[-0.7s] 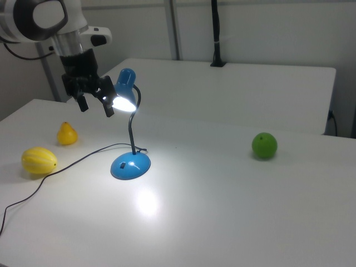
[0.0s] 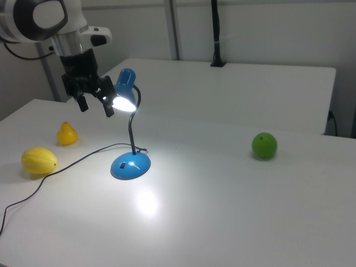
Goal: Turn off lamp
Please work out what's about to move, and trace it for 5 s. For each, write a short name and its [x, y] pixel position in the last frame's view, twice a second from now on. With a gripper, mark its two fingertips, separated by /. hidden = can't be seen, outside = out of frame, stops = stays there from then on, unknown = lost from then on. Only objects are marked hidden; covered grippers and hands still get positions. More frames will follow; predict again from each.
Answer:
robot gripper: [85, 110]/[110, 115] [85, 111]/[110, 116] [86, 113]/[108, 118] [92, 120]/[104, 122] [98, 127]/[100, 127] [108, 149]/[110, 148] [115, 162]/[117, 161] [118, 166]/[121, 165] [120, 167]/[122, 166] stops

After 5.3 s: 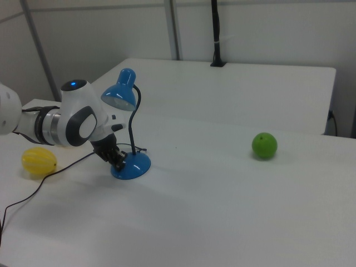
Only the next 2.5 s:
robot gripper: [119, 170]/[121, 169] [104, 158]/[107, 157] [95, 137]/[97, 136] [89, 125]/[99, 126] [86, 117]/[105, 121] [84, 112]/[108, 118]

